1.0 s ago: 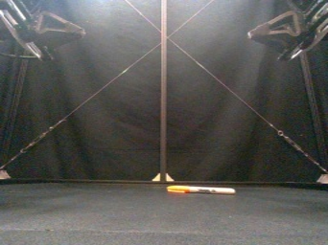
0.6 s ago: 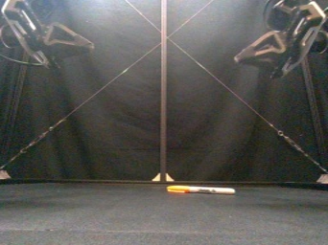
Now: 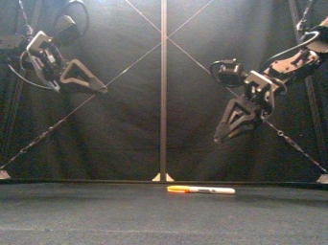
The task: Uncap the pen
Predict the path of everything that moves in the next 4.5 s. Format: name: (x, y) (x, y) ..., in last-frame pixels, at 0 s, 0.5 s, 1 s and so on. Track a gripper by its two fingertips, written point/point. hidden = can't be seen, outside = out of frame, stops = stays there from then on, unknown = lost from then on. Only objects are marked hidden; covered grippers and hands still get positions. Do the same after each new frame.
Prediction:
orange marker cap: (178, 189) (178, 189) (178, 189) (171, 175) (148, 117) (142, 100) (140, 99) (134, 98) (116, 94) (106, 89)
white marker with orange tip: (204, 190) (204, 190) (204, 190) (198, 177) (175, 123) (167, 107) (167, 107) (166, 108) (171, 113) (172, 110)
robot's left gripper: (96, 85)/(96, 85) (100, 98)/(99, 96) (101, 100)/(99, 96) (106, 98)/(102, 89) (111, 96)/(106, 82) (129, 101)/(128, 88) (132, 102)/(133, 89) (125, 99)/(125, 93) (107, 94)/(106, 88) (96, 89)/(95, 82)
robot's right gripper: (214, 125)/(215, 133) (212, 161)/(214, 166) (210, 175)/(213, 178) (208, 169)/(208, 171) (187, 109)/(187, 112) (182, 99)/(181, 102) (181, 98)/(180, 101) (181, 97)/(180, 101) (186, 104)/(185, 107) (188, 99)/(187, 102)

